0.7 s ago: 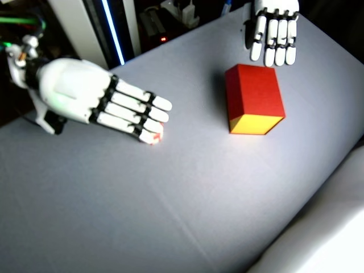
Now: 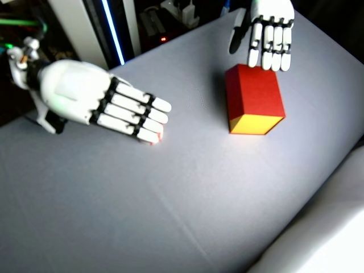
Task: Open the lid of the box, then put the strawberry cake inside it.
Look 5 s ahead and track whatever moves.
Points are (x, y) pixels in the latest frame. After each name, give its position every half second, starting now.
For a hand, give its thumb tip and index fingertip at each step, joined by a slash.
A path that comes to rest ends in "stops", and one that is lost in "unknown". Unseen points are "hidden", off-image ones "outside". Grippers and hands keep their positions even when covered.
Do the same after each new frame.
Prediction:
red and yellow lidded box: (254, 100) (254, 100) (256, 102) (259, 105) (262, 108) (266, 112) (269, 115) stops
left robot hand: (132, 89)/(170, 109) (131, 89)/(168, 111) (131, 89)/(167, 112) (131, 89)/(166, 112) (131, 90)/(166, 112) (131, 90)/(165, 112) (131, 94)/(166, 115) (134, 108)/(172, 128) (149, 113)/(165, 126) (187, 96)/(206, 107) (252, 72)/(269, 82)
right robot hand: (231, 53)/(251, 67) (233, 66)/(249, 82) (241, 66)/(266, 81) (250, 61)/(288, 75) (266, 60)/(310, 71) (286, 60)/(333, 67) (294, 58)/(340, 63) (259, 48)/(281, 57) (259, 43)/(280, 51) (257, 40)/(278, 49) (254, 41)/(276, 50)

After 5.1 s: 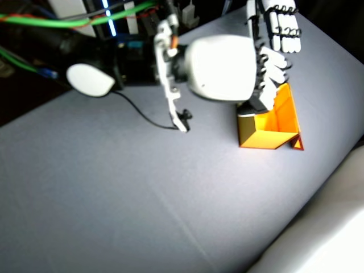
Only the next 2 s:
red and white strawberry cake: hidden hidden (268, 108) (259, 112) (259, 111)
left robot hand: (266, 67)/(283, 77) (280, 80)/(296, 83) (289, 85)/(315, 84) (281, 75)/(314, 80) (211, 64)/(252, 74)
right robot hand: (253, 42)/(276, 51) (248, 44)/(271, 57) (246, 46)/(269, 61) (248, 45)/(272, 56) (252, 41)/(280, 46)

